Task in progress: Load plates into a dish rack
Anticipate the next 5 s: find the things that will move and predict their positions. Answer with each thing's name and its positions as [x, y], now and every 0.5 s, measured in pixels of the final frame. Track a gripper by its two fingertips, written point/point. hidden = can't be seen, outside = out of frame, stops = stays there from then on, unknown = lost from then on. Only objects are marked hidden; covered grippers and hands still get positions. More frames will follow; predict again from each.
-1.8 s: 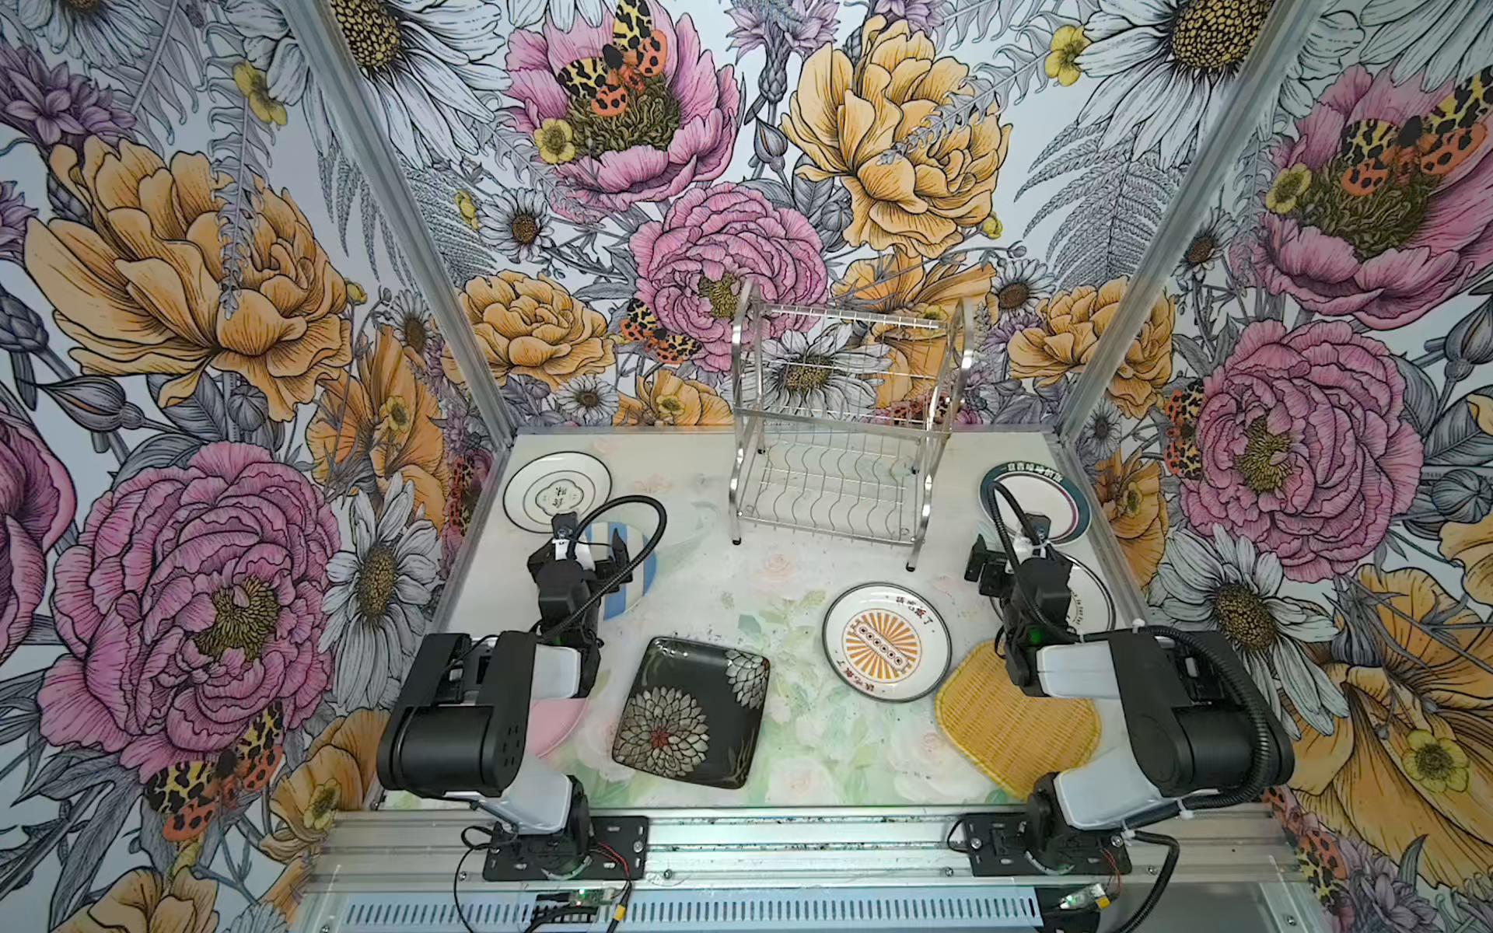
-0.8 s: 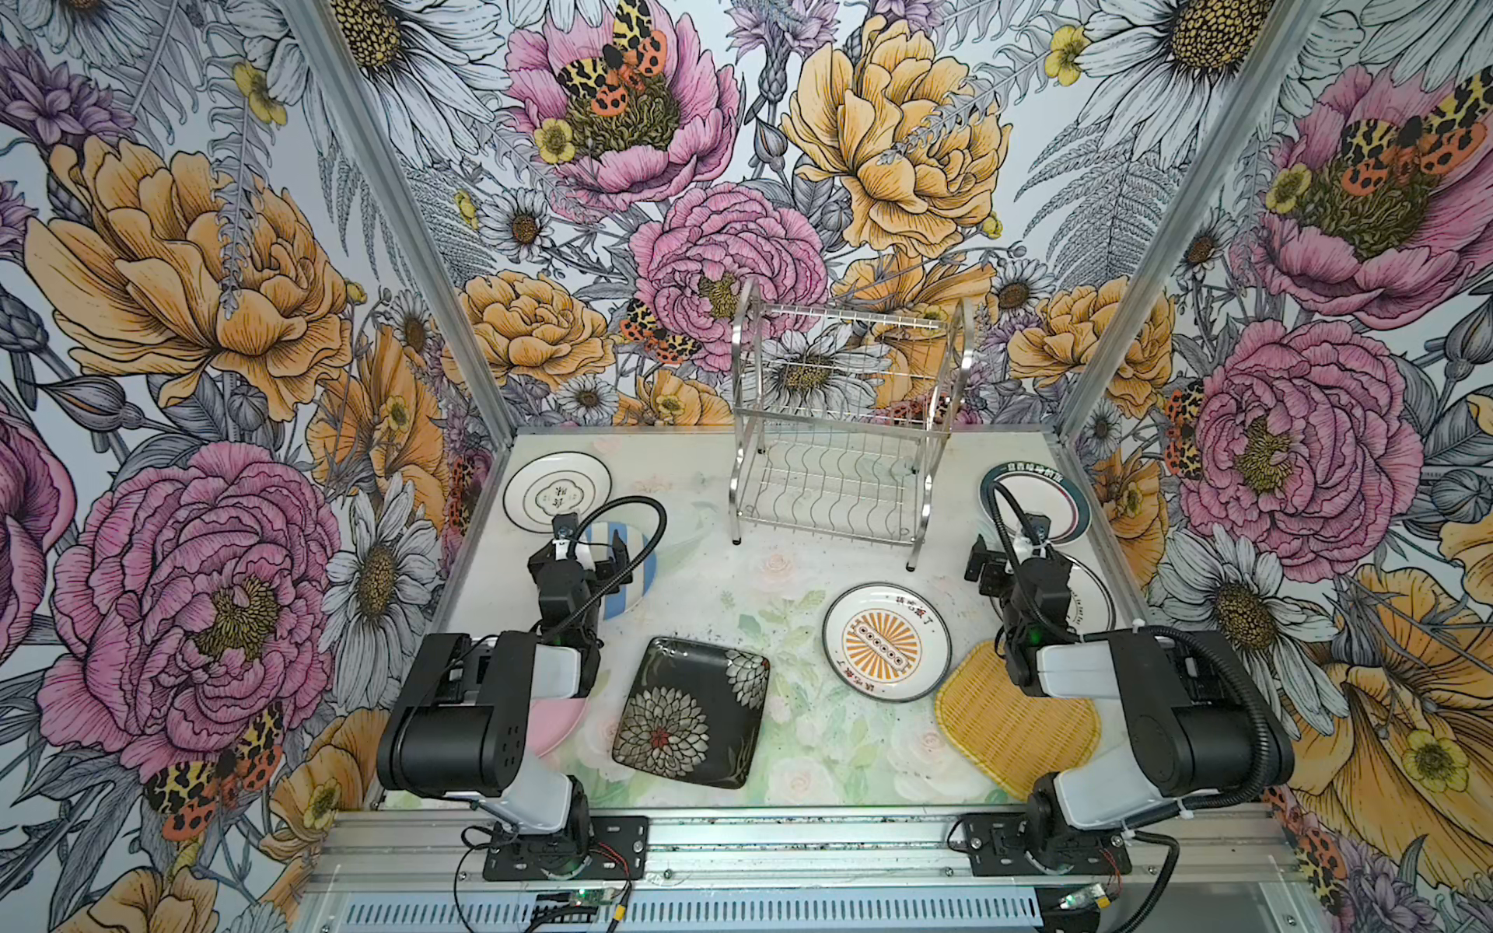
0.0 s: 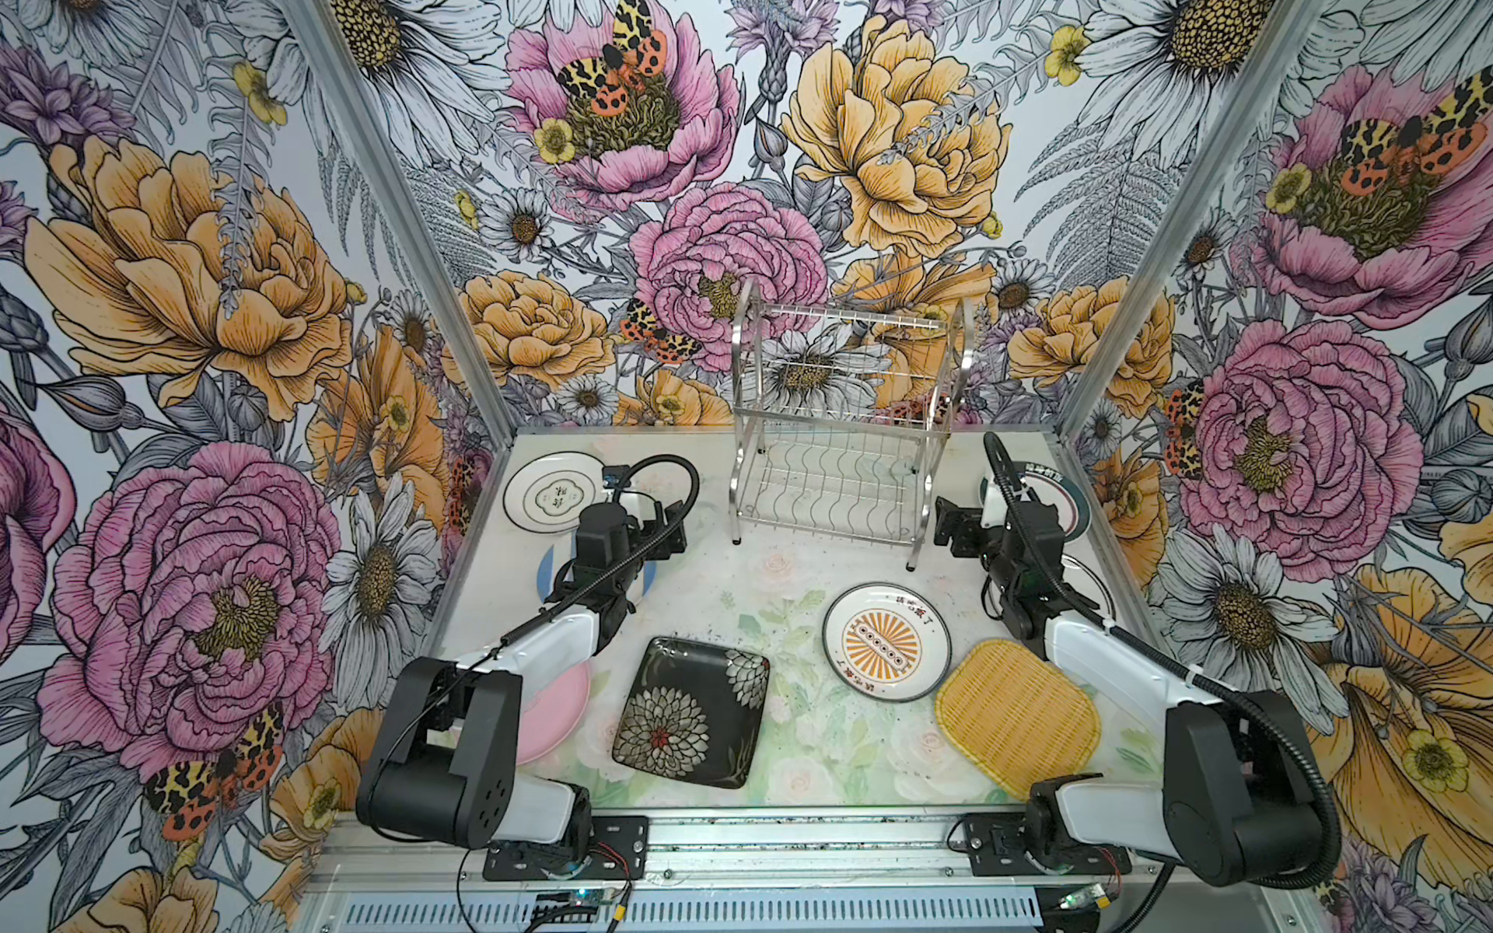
metal wire dish rack: [844, 422] [844, 422] [844, 422] [844, 422] [839, 422] [799, 426] [773, 432] stops
left gripper: [653, 508]/[681, 506] [728, 493]/[749, 502] [732, 488]/[752, 498] [732, 489]/[746, 497] [731, 497]/[742, 504] [704, 516]/[716, 521] [691, 533]/[704, 537] [689, 546]/[708, 554] [688, 578]/[709, 588] [660, 606]/[676, 637] [665, 634]/[679, 662]
right gripper: [940, 501]/[938, 536] [907, 508]/[909, 539] [907, 499]/[909, 529] [917, 497]/[917, 520] [919, 493]/[917, 514] [891, 484]/[891, 507] [871, 484]/[872, 508] [864, 496]/[868, 520] [870, 520]/[877, 543] [870, 539]/[880, 560] [873, 541]/[882, 564]

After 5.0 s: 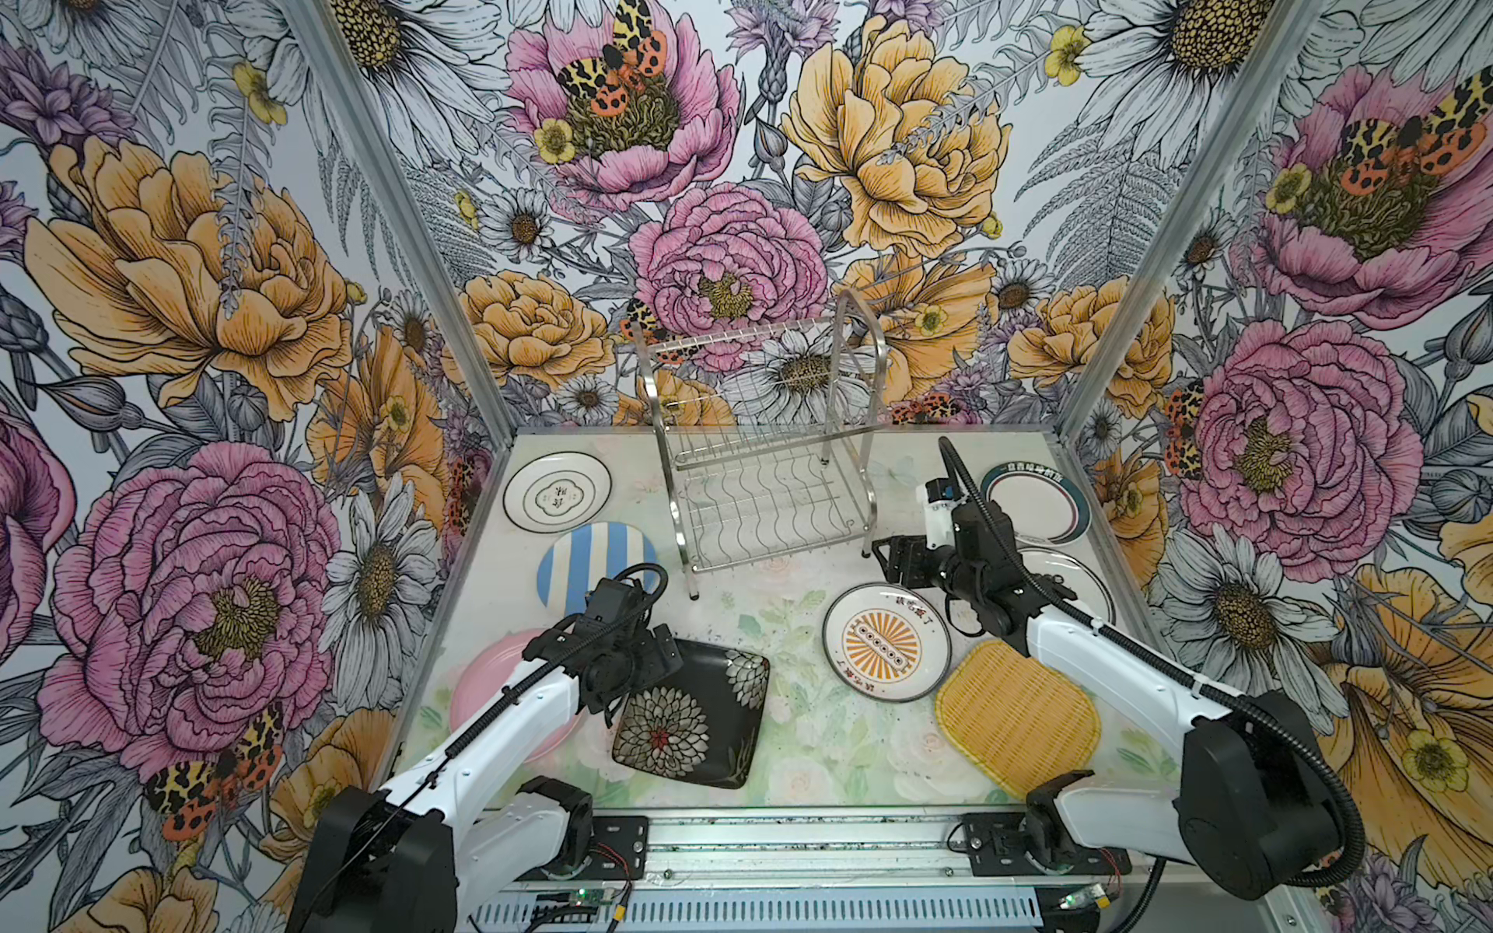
black square floral plate: [693, 711] [704, 711] [727, 709] [750, 706] [756, 704] [762, 702] [753, 695] [746, 680] [759, 650] [769, 636] [774, 630]
left gripper: [665, 634]/[679, 662] [668, 666]/[679, 694] [694, 680]/[700, 707] [719, 687]/[722, 712] [713, 694]/[714, 715] [706, 701]/[706, 718] [696, 700]/[695, 714] [690, 689]/[687, 700] [700, 658]/[697, 667] [709, 641]/[706, 651] [715, 635]/[712, 645]
right gripper: [873, 541]/[882, 564] [874, 552]/[886, 576] [876, 556]/[888, 580] [876, 558]/[888, 581] [873, 561]/[885, 583] [869, 564]/[882, 585] [863, 569]/[878, 589] [853, 578]/[870, 597] [825, 595]/[844, 616] [804, 606]/[823, 623] [799, 611]/[815, 621]

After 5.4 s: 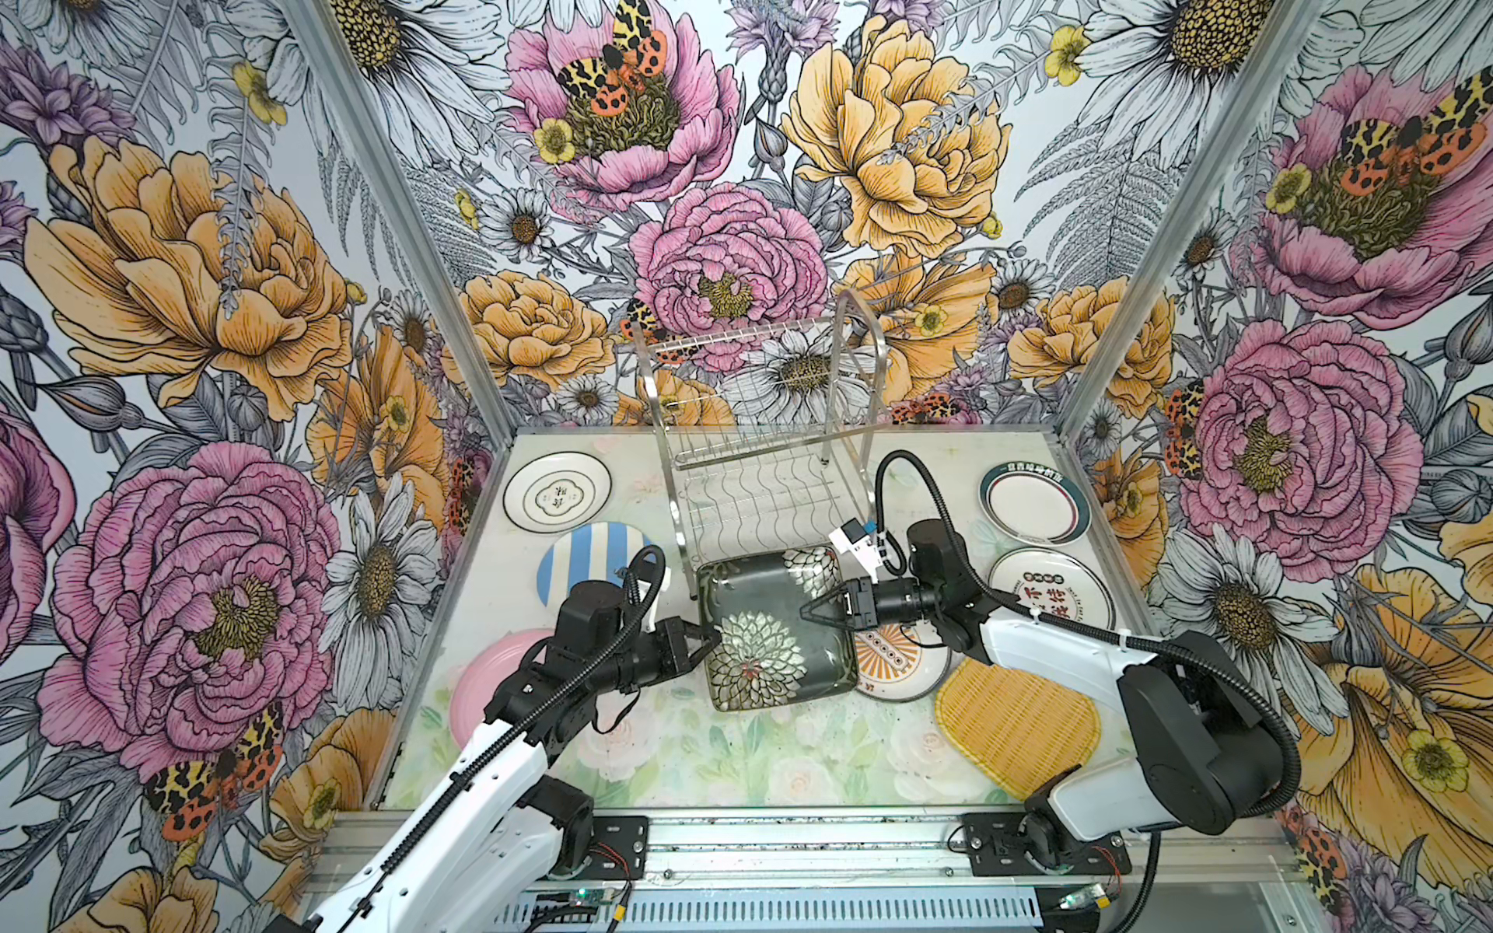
black square floral plate: [777, 627] [827, 589] [878, 517] [891, 433] [868, 367] [838, 323] [831, 315] [837, 306] [835, 315] [837, 331] [840, 339]
left gripper: [719, 632]/[716, 644] [732, 587]/[723, 603] stops
right gripper: [800, 611]/[814, 618] [856, 579]/[867, 588] [916, 515]/[923, 530] [934, 447]/[938, 465] [900, 399]/[904, 416] [855, 370]/[860, 383] [835, 366]/[842, 373] [840, 359]/[847, 366] [837, 366]/[844, 373] stops

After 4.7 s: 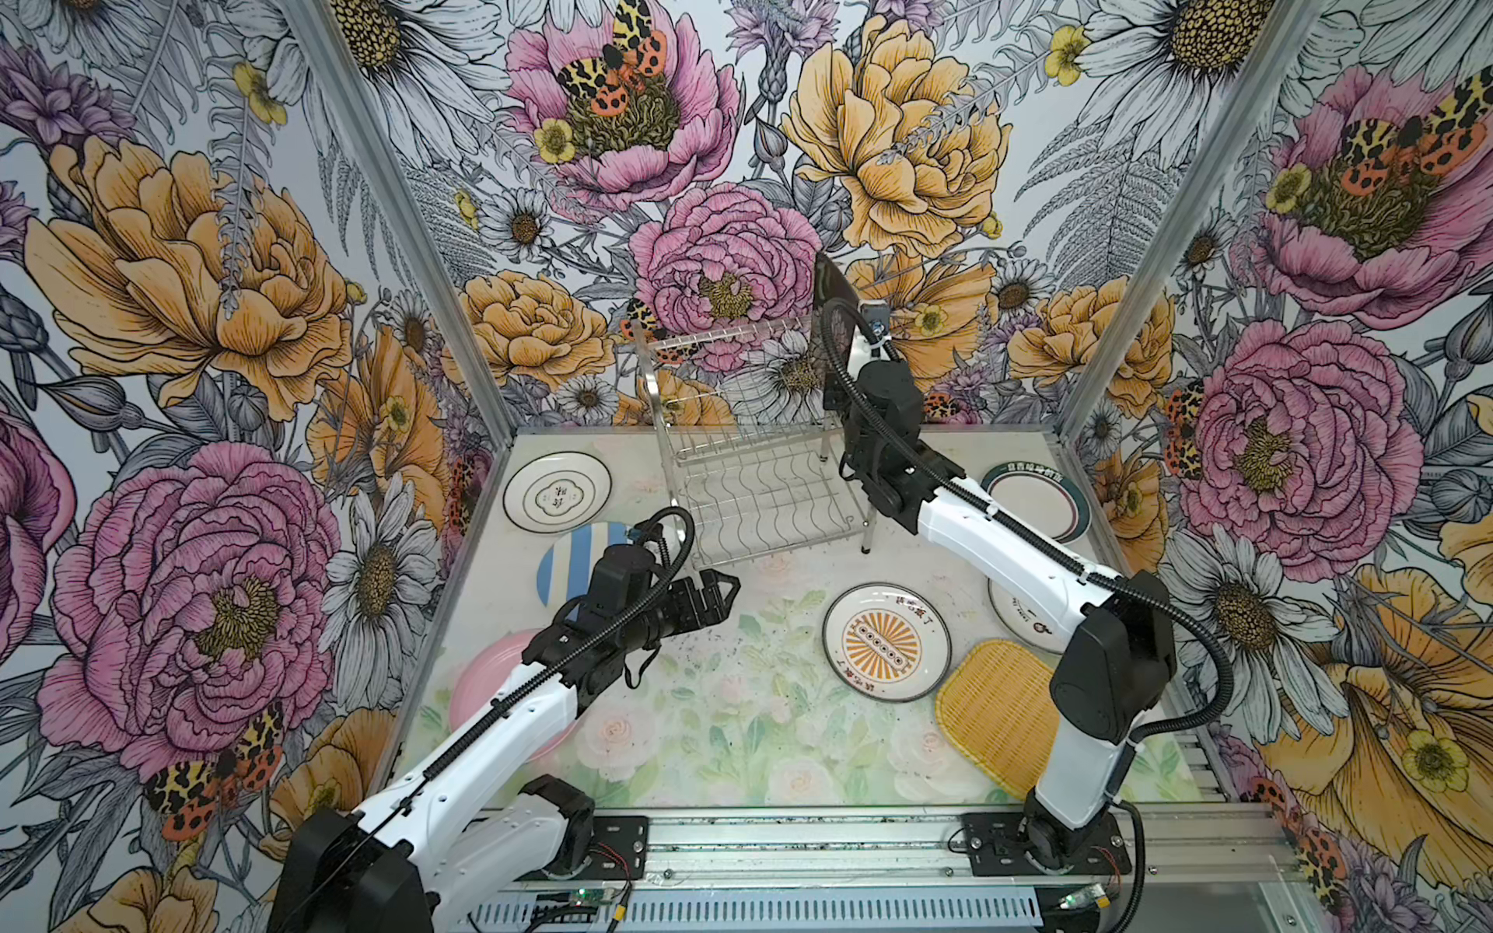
white plate with orange sunburst: [887, 641] [887, 641] [887, 641] [887, 641] [887, 641] [875, 644] [863, 646] [848, 650] [818, 656] stops
left gripper: [739, 578]/[730, 602] [739, 578]/[730, 602] [745, 583]/[736, 606] [759, 595]/[749, 617] [772, 606]/[763, 627] [775, 612]/[765, 632] [777, 618]/[768, 637] [778, 624]/[768, 643] [769, 631]/[760, 649] stops
right gripper: [833, 376]/[844, 380] [833, 373]/[854, 378] [849, 400]/[868, 410] [877, 477]/[887, 495] [905, 555]/[905, 581] [896, 574]/[893, 596] [887, 593]/[882, 611] [877, 611]/[869, 625] [861, 625]/[852, 639] [857, 634]/[850, 647] [859, 637]/[852, 648]

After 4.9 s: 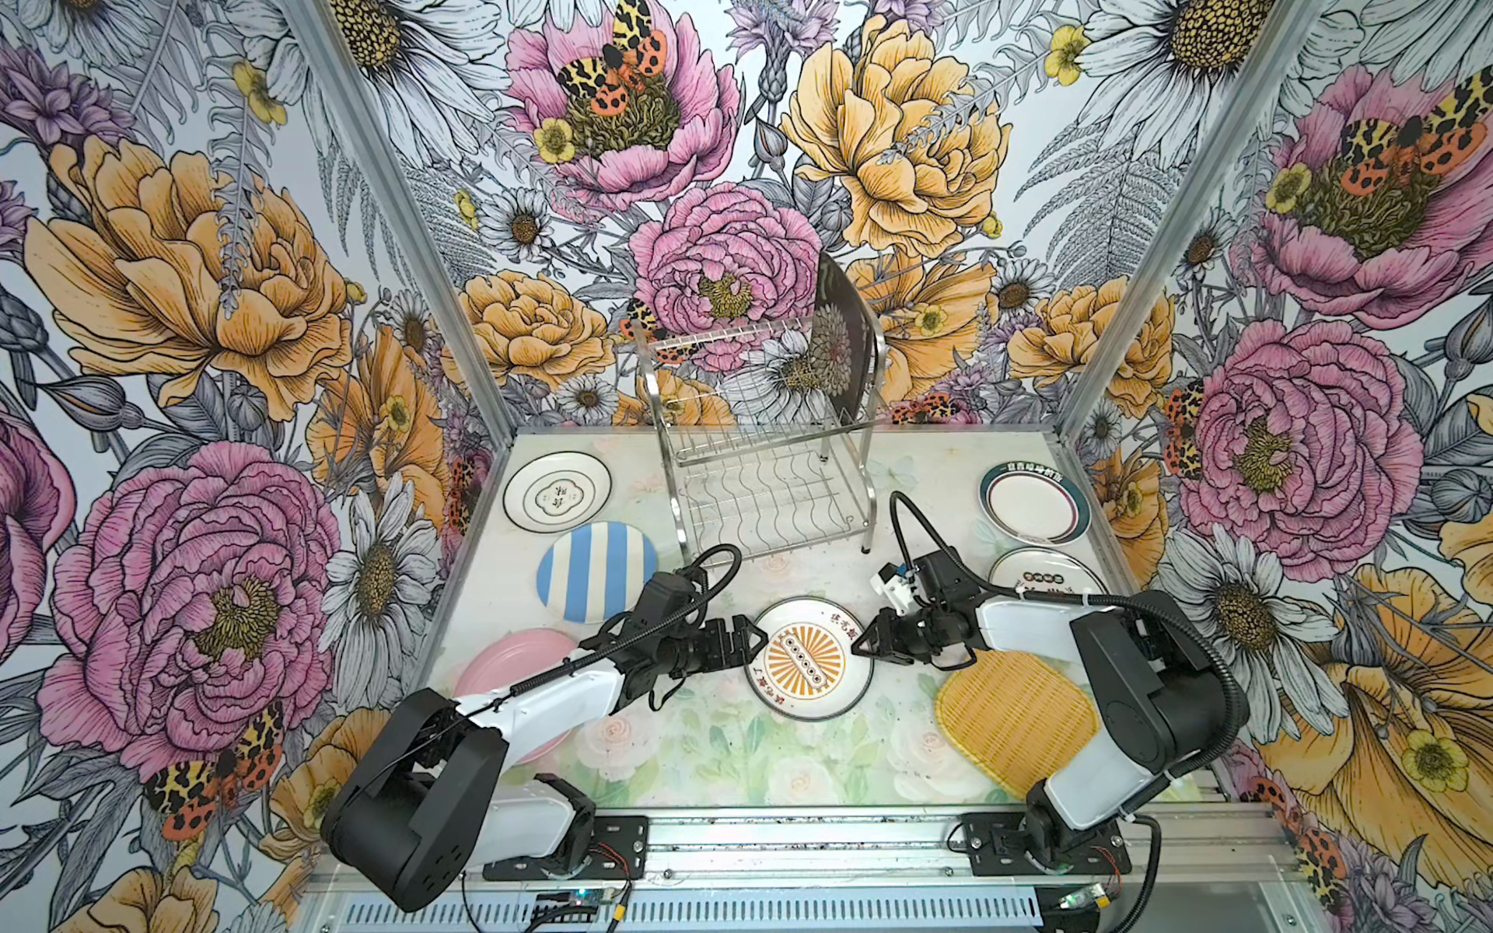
white plate with orange sunburst: [807, 658] [809, 646] [808, 630] [802, 615] [795, 608] [795, 604] [805, 595] [806, 598] [822, 578] [862, 495] [870, 404]
left gripper: [768, 632]/[756, 651] [765, 631]/[753, 649] [765, 625]/[753, 644] [772, 612]/[760, 629] [769, 604]/[760, 619] [767, 597]/[760, 610] [777, 585]/[770, 597] [778, 583]/[770, 596] [769, 572]/[758, 589] [755, 571]/[745, 591] [750, 574]/[740, 596]
right gripper: [858, 639]/[851, 651] [860, 629]/[854, 639] [860, 617]/[856, 626] [853, 604]/[852, 613] [846, 597]/[846, 606] [839, 590]/[840, 601] [824, 576]/[828, 585] [825, 576]/[828, 585] [843, 559]/[847, 568] [888, 485]/[893, 498] [889, 408]/[894, 423]

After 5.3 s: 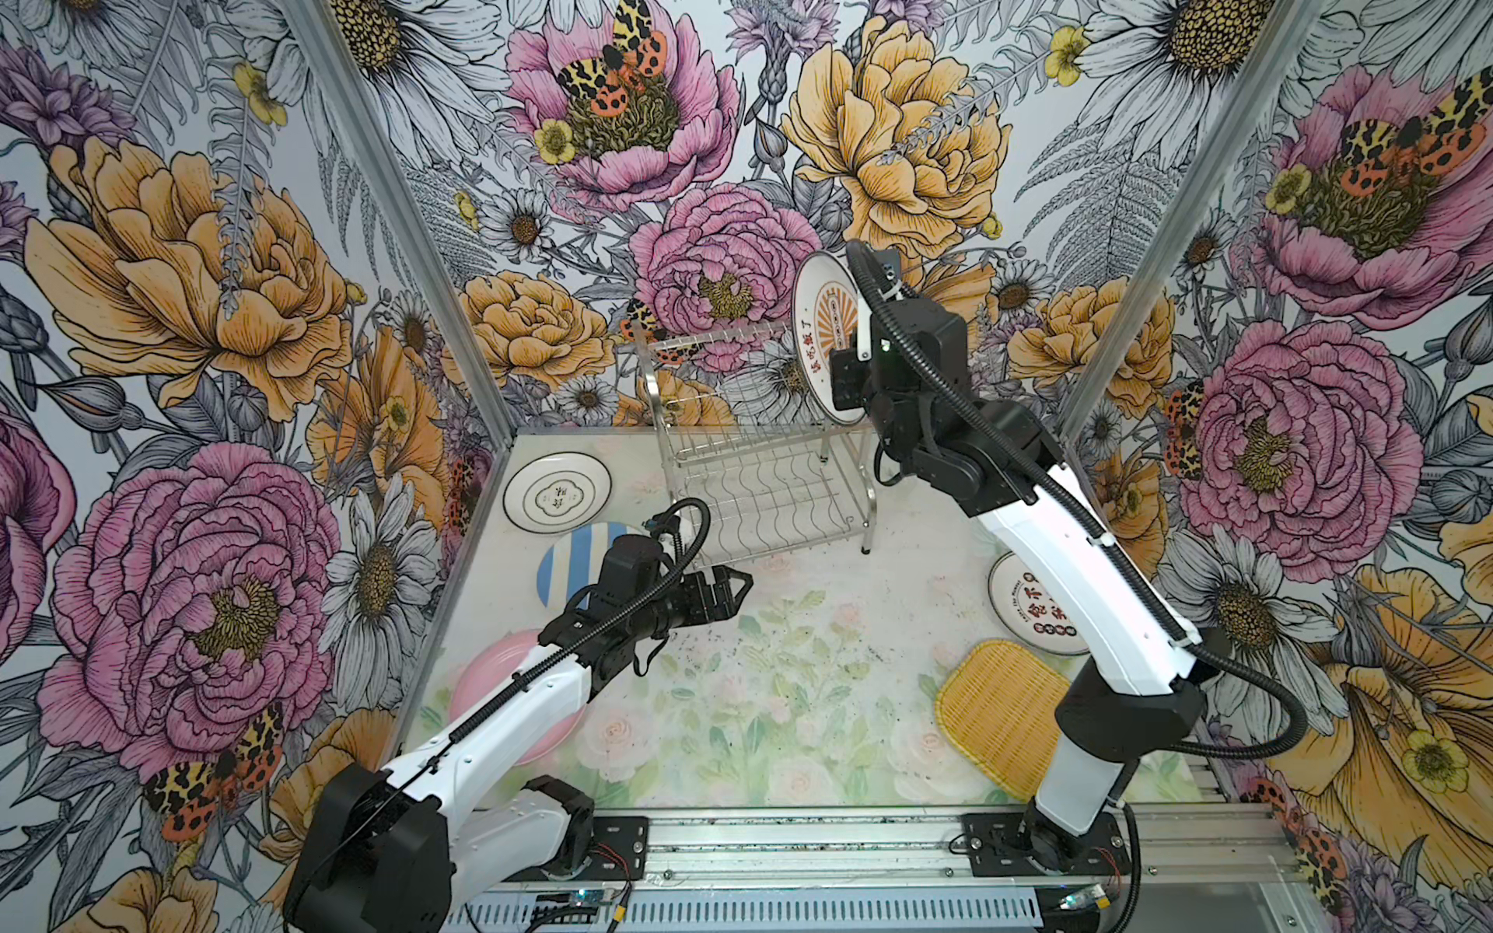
white plate with orange sunburst: [833, 338] [804, 323] [809, 328] [812, 339] [817, 345] [826, 348] stops
right gripper: [833, 359]/[840, 373] [803, 355]/[812, 362] [800, 363]/[810, 370] [800, 374]/[810, 380] [800, 380]/[812, 385] [800, 373]/[821, 378] [816, 376]/[836, 388] [869, 432]/[876, 463] [935, 502]/[931, 536] [1008, 575]/[994, 603] [1059, 618]/[1040, 639]

